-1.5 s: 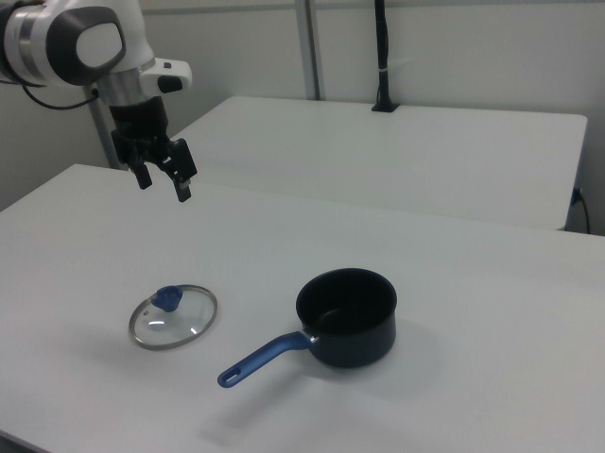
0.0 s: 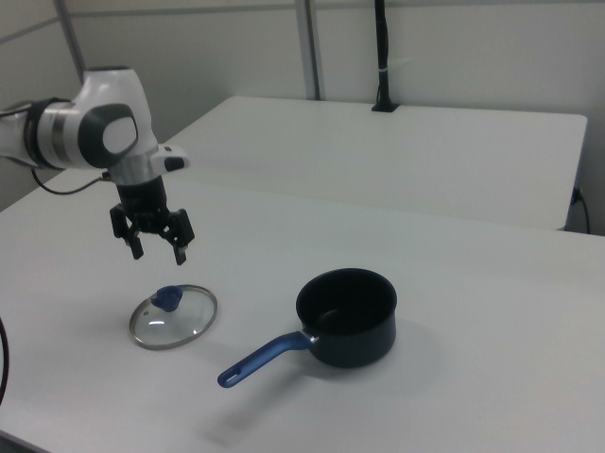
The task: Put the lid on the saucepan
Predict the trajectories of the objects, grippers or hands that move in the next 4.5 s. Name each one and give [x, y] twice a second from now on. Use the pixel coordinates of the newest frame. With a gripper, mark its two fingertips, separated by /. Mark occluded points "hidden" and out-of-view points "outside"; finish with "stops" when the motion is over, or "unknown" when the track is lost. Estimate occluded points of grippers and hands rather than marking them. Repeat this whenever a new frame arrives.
glass lid with blue knob: [173, 315] [172, 315] [178, 313] [233, 293] [288, 273] [334, 279] [350, 292] [347, 295] stops
robot gripper: [138, 258]/[181, 264] [143, 283]/[183, 286] [154, 302]/[191, 303] [209, 282]/[245, 284] [264, 261]/[300, 266] [312, 268]/[347, 272] [326, 280]/[364, 284] [319, 281]/[363, 287] [288, 257]/[332, 265] [236, 210]/[276, 221]

